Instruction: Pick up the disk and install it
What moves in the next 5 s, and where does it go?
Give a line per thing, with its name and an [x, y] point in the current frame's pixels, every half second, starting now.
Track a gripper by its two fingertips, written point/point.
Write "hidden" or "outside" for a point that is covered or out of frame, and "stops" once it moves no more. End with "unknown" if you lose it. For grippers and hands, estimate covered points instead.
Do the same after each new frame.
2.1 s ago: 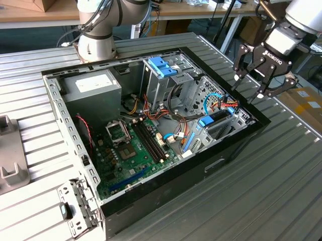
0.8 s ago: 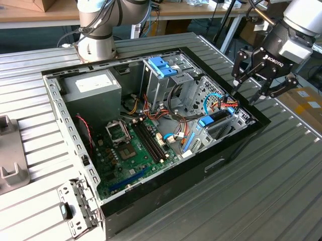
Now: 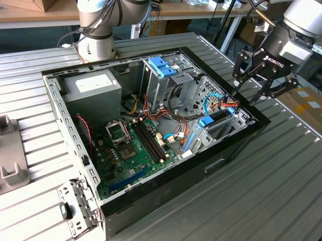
gripper: [235, 92]/[252, 101] [236, 93]/[252, 102] [234, 95]/[250, 104] [233, 97]/[249, 105] [233, 98]/[248, 106] [233, 98]/[248, 106] [233, 98]/[248, 106] [238, 102]/[241, 103] [237, 100]/[240, 102] stops

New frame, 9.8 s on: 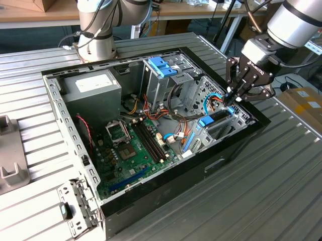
gripper: [229, 99]/[231, 102] [229, 99]/[231, 102] [228, 100]/[230, 102] [228, 100]/[230, 103] [228, 102]/[230, 105] [227, 103]/[229, 106] [226, 104]/[228, 107] [225, 105]/[227, 108] [224, 106]/[226, 109] stops

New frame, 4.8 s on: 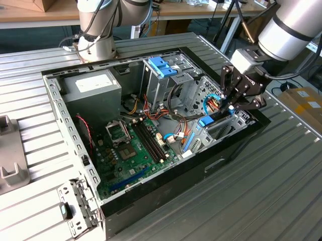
gripper: [224, 107]/[226, 110] [223, 108]/[225, 110] [223, 108]/[225, 111] [223, 109]/[225, 111] [222, 108]/[226, 112] [221, 107]/[226, 113] [222, 105]/[227, 111] [223, 102]/[228, 108] [226, 103]/[226, 103] [228, 102]/[228, 102] [231, 100]/[231, 100]

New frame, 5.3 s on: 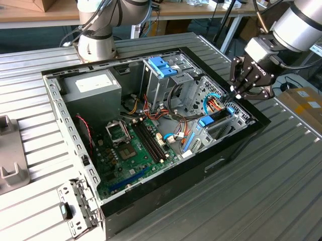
gripper: [232, 99]/[232, 99] [234, 97]/[234, 97] [234, 97]/[234, 97] [234, 97]/[234, 97] [234, 97]/[235, 97] [232, 94]/[237, 100] [231, 92]/[238, 102] [230, 92]/[237, 102] [230, 91]/[238, 100] [228, 91]/[236, 101] [225, 92]/[233, 102]

